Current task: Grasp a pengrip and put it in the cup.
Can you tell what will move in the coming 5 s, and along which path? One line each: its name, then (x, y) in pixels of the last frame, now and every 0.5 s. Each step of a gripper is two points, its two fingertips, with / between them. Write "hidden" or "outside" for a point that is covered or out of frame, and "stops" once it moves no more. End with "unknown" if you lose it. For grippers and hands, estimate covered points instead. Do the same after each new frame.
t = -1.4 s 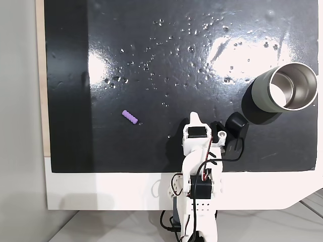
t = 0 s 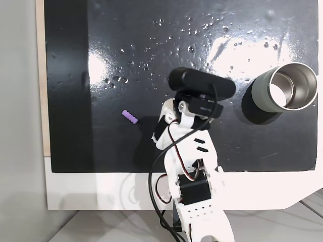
gripper: (173, 98)/(173, 98) (147, 98)/(131, 103) (139, 107)/(123, 121) (136, 99)/(120, 115) (134, 109)/(119, 126) (134, 111)/(123, 123) (134, 111)/(133, 112) (135, 104)/(134, 104) (172, 85)/(172, 85) (243, 94)/(242, 94) (288, 100)/(287, 99)

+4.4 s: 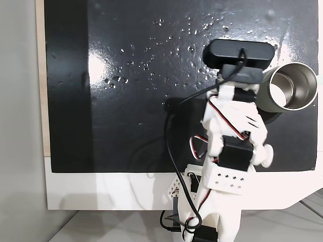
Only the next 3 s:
gripper: (228, 90)/(227, 90) (280, 103)/(280, 102) (312, 84)/(311, 84) (305, 89)/(305, 88) (307, 90)/(305, 88) (309, 91)/(287, 71) (310, 91)/(288, 72)

